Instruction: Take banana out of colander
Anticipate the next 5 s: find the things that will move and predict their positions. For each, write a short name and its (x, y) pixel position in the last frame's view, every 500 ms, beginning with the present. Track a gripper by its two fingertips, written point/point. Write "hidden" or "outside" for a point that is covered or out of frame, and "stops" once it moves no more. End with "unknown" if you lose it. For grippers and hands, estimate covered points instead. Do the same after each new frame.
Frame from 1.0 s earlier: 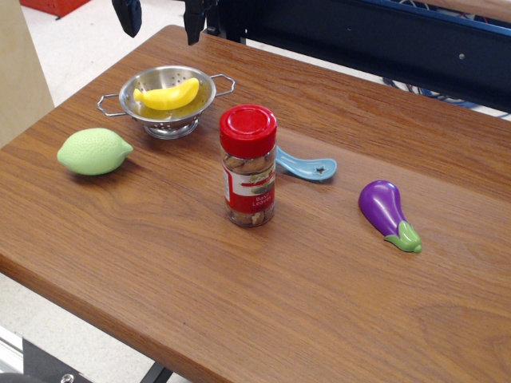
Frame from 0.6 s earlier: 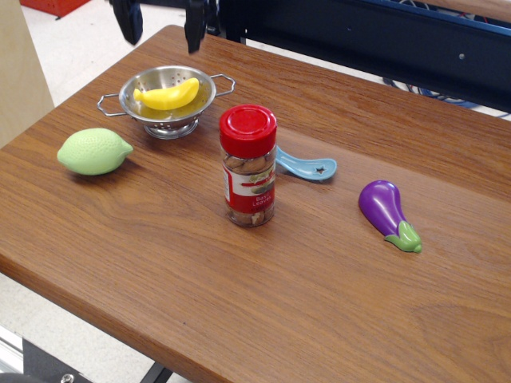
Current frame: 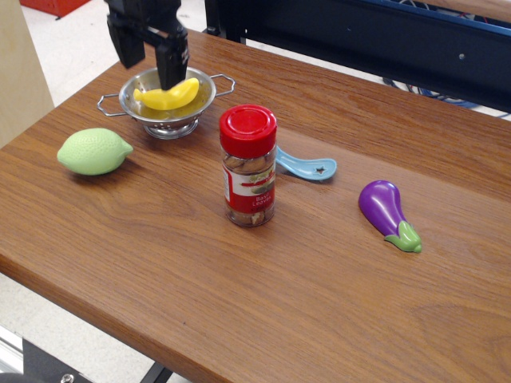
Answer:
yellow toy banana: (168, 96) (167, 96) (166, 97) (176, 103) (174, 105) (181, 85) (217, 46) (278, 77) (279, 102) (291, 111) (293, 113)
black robot gripper: (131, 67)/(169, 89) (138, 84)/(170, 108) (155, 94)/(184, 116) (157, 97)/(184, 116) (161, 105)/(180, 118) (166, 86)/(188, 98) (200, 51)/(225, 59) (263, 80)/(290, 88) (265, 105)/(291, 112) (252, 95)/(304, 103) (256, 45)/(317, 53)

